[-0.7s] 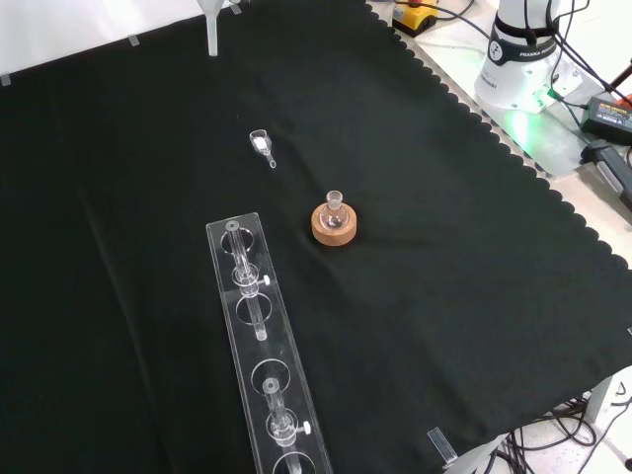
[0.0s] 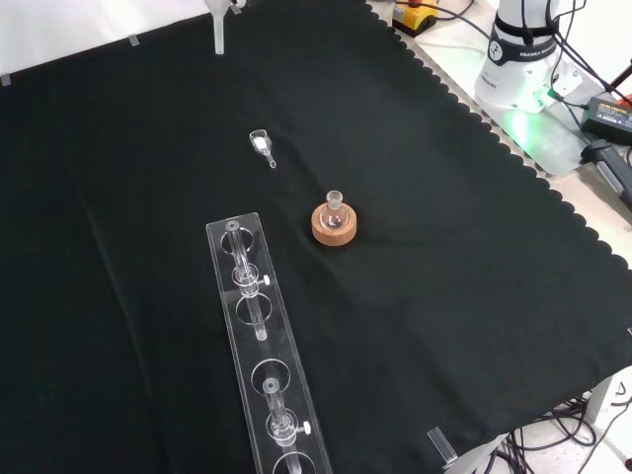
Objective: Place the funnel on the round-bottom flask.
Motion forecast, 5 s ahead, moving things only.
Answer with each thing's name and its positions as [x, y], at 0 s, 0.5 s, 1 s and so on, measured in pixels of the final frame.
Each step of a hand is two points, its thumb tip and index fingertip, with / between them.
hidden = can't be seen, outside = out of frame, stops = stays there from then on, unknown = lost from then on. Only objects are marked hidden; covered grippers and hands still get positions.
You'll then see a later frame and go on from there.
translucent plastic funnel: [218, 3] [254, 34] [288, 65] [309, 91] [326, 98] [334, 118] [337, 136] [331, 145] [318, 149] [298, 136] [320, 146]
white five-fingered robot hand: outside outside [307, 89]/[245, 49] [328, 119]/[266, 84] [351, 119]/[284, 99] [359, 140]/[293, 121] [363, 161]/[298, 142] [355, 172]/[292, 151] [340, 176]/[280, 157] [316, 163]/[262, 145] [342, 174]/[281, 154]

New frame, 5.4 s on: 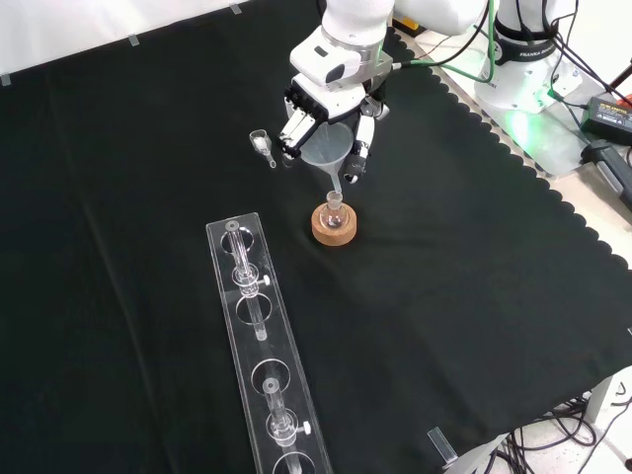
translucent plastic funnel: [328, 149] [322, 154] [312, 162] [318, 164] [330, 170] [343, 176] [336, 179] [332, 179] [326, 179] stops
white five-fingered robot hand: [351, 178]/[289, 159] [344, 182]/[283, 165] [333, 190]/[275, 173] [337, 192]/[279, 172] [348, 200]/[293, 173] [359, 206]/[306, 179] [352, 210]/[299, 183] [347, 209]/[294, 181] [347, 204]/[286, 175] [358, 177]/[278, 157] [364, 121]/[269, 122]

